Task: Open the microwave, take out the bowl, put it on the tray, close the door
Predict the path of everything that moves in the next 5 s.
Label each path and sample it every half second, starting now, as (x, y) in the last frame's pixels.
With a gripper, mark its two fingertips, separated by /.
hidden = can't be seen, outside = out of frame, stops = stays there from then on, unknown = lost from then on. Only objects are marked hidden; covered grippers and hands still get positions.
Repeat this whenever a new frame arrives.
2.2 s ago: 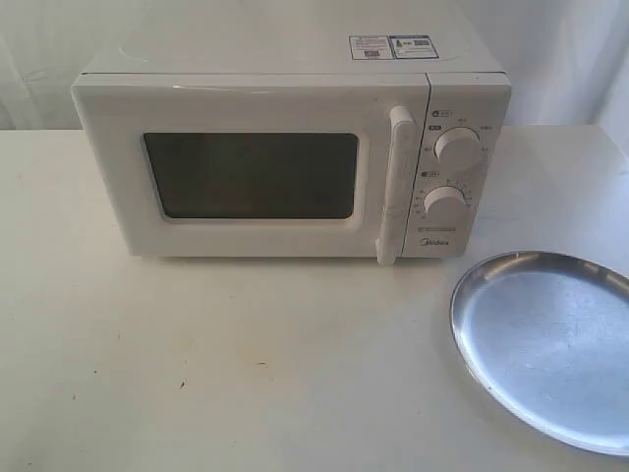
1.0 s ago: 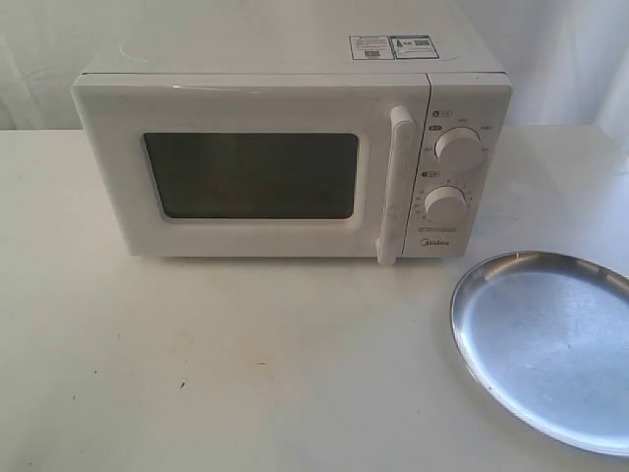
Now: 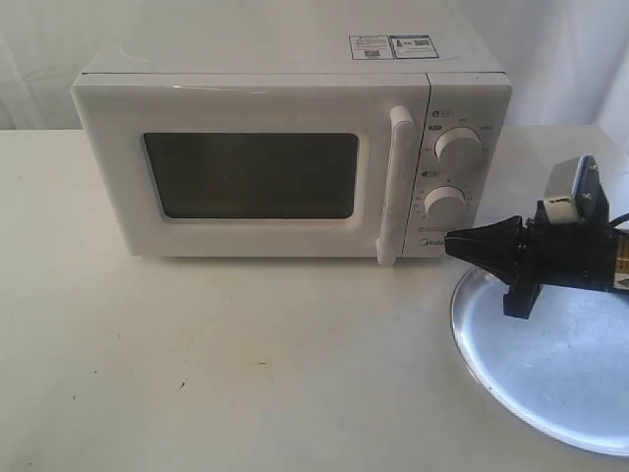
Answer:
white microwave door: (254, 167) (254, 167) (254, 167) (251, 167) (246, 166) (241, 165) stops
robot's right gripper: (443, 242)/(443, 242) (394, 214)/(395, 213) (376, 244)/(389, 209) (394, 198)/(415, 168) (362, 208)/(377, 187) (353, 217)/(362, 200) (333, 222)/(348, 194) (337, 216)/(352, 193) (362, 205)/(368, 190) (363, 205)/(368, 190) (366, 204)/(373, 182)

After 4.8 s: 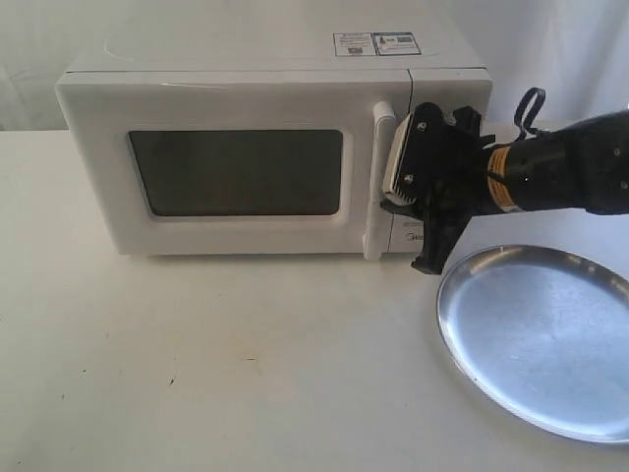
white microwave door: (239, 164) (239, 164) (239, 164) (240, 164) (241, 164) (240, 164) (238, 165) (238, 171) (239, 177) stops
robot's right gripper: (373, 211)/(378, 190) (377, 241)/(383, 220) (423, 257)/(429, 236) (431, 227)/(441, 214) (385, 191)/(403, 167) (339, 224)/(362, 187) (331, 220)/(351, 189) (333, 224)/(341, 206) (319, 245)/(329, 216) (355, 266)/(361, 234) (420, 237)/(421, 235)

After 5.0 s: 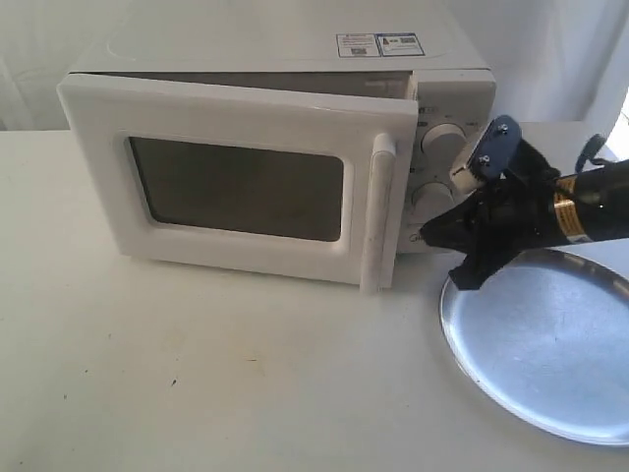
white microwave door: (240, 180) (241, 173) (241, 176) (240, 179) (219, 214) (155, 251) (74, 275) (37, 285) stops
cream bowl: hidden hidden hidden hidden (257, 160) (241, 159) (216, 156) (197, 153) stops
robot's right gripper: (420, 237)/(421, 235) (437, 172)/(437, 172) (400, 138)/(400, 138) (421, 97)/(421, 97) (366, 157)/(367, 157) (318, 148)/(318, 148) (245, 148)/(262, 129) (216, 162)/(216, 161) (182, 195)/(182, 195) (153, 232)/(153, 231) (196, 168)/(197, 165)

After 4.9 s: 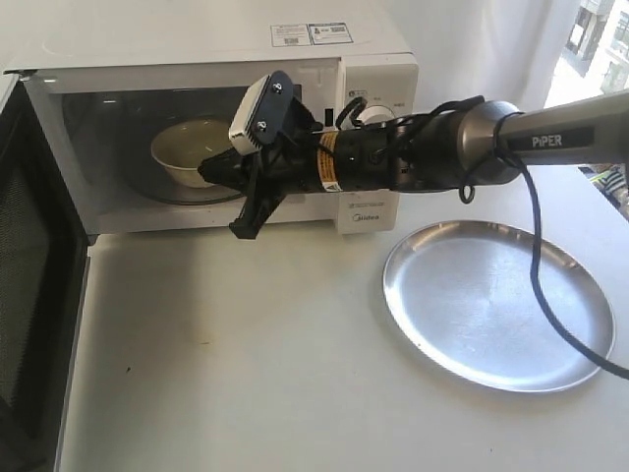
cream bowl: (197, 153) (197, 153) (175, 155) (149, 157) (122, 159) (146, 172) (181, 186) (261, 204) (357, 234) (424, 255) (457, 275)
robot's right gripper: (195, 177)/(195, 177) (174, 168)/(191, 134) (179, 189)/(203, 144) (201, 188)/(216, 158) (126, 205)/(126, 202) (80, 230)/(80, 226) (193, 233)/(193, 230) (262, 246)/(263, 243) (341, 277)/(342, 273) (428, 302)/(429, 299) (432, 305)/(457, 273)

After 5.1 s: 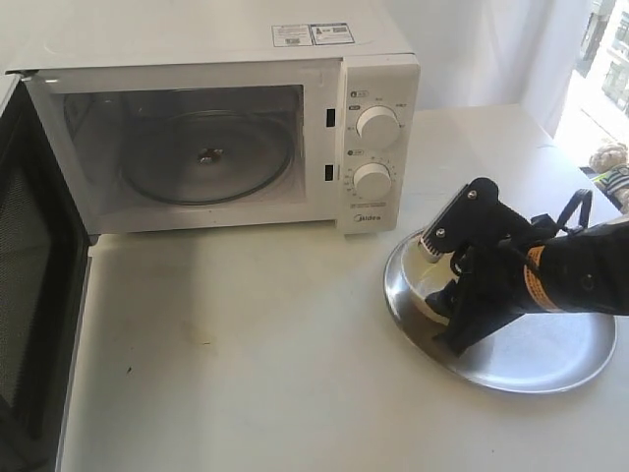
white microwave door: (37, 285) (37, 285) (37, 285) (33, 285) (61, 295) (169, 212) (180, 155) stops
robot's right gripper: (426, 308)/(455, 271) (303, 187)/(308, 179) (47, 73)/(47, 73) outside outside (42, 174)/(42, 174) (161, 121)/(161, 120) (171, 29)/(171, 29) (320, 170)/(320, 170) (347, 174)/(347, 174) (412, 134)/(412, 134)

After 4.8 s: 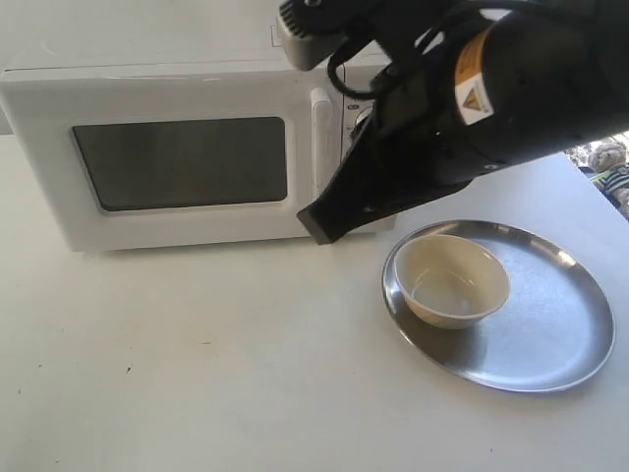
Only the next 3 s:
robot's right gripper: (353, 164)/(353, 164) outside outside outside outside outside outside

